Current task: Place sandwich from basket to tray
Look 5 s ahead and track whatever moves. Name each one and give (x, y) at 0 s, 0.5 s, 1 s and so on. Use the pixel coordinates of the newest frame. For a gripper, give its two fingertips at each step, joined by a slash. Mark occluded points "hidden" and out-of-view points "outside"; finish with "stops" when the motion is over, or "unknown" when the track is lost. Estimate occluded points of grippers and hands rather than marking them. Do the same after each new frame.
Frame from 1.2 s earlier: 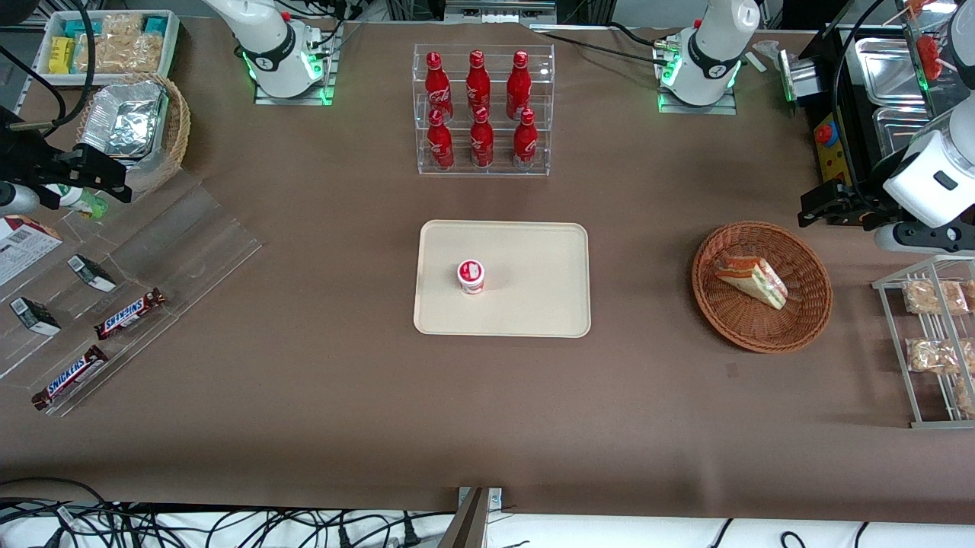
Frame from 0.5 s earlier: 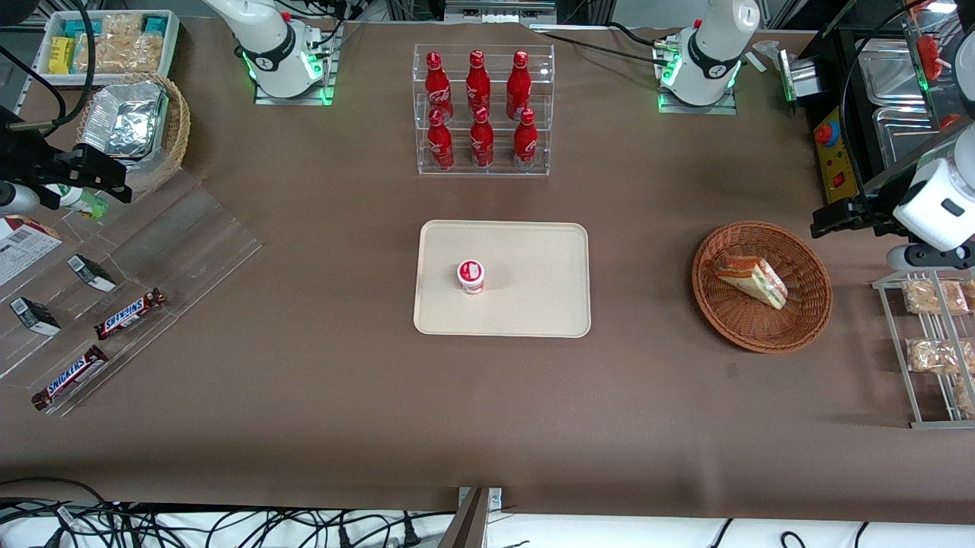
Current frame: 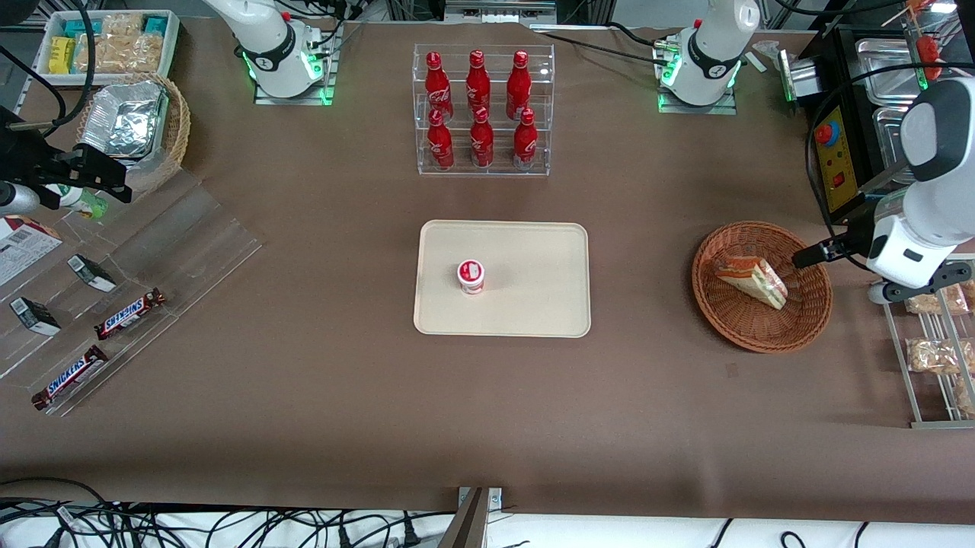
wrapped triangular sandwich: (753, 280) (753, 280) (753, 280) (753, 280) (753, 280) (753, 280) (770, 281) (769, 280) (722, 277) (656, 273) (598, 268)
gripper: (796, 262)/(843, 248) (772, 280)/(807, 255) (763, 284)/(791, 255) (751, 291)/(774, 262) (741, 292)/(762, 264) (746, 285)/(754, 274) (768, 274)/(773, 269) (760, 275)/(767, 271) (718, 265)/(727, 263) (641, 252)/(649, 254) (595, 246)/(603, 248)

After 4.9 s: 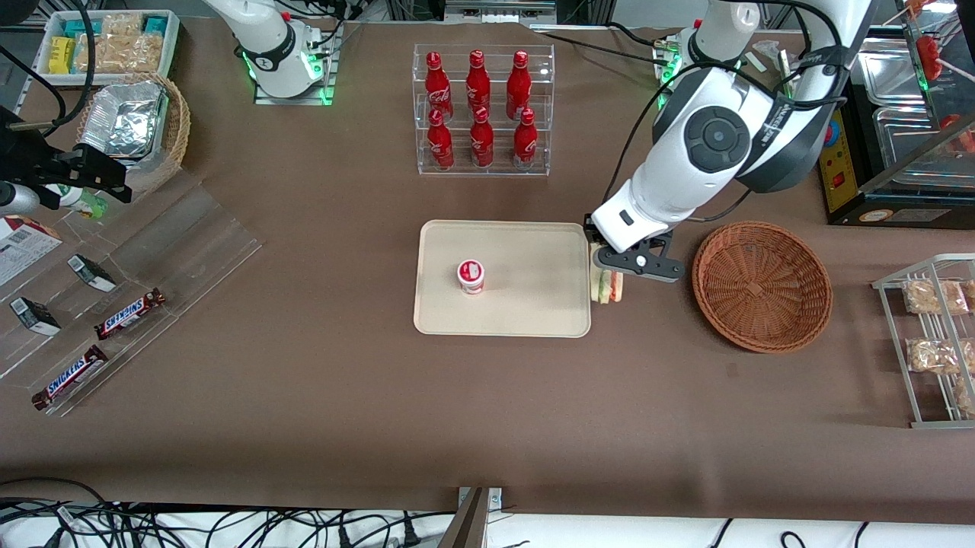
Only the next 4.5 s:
wrapped triangular sandwich: (606, 269) (581, 266) (566, 271) (554, 274) stops
gripper: (602, 248)/(610, 250) (575, 245)/(583, 247) (559, 256)/(566, 258) (548, 263)/(555, 264) (545, 264)/(552, 265) (532, 261)/(564, 266) (539, 272)/(582, 275) (587, 290)/(635, 285) (636, 288)/(687, 277) (684, 273)/(737, 268)

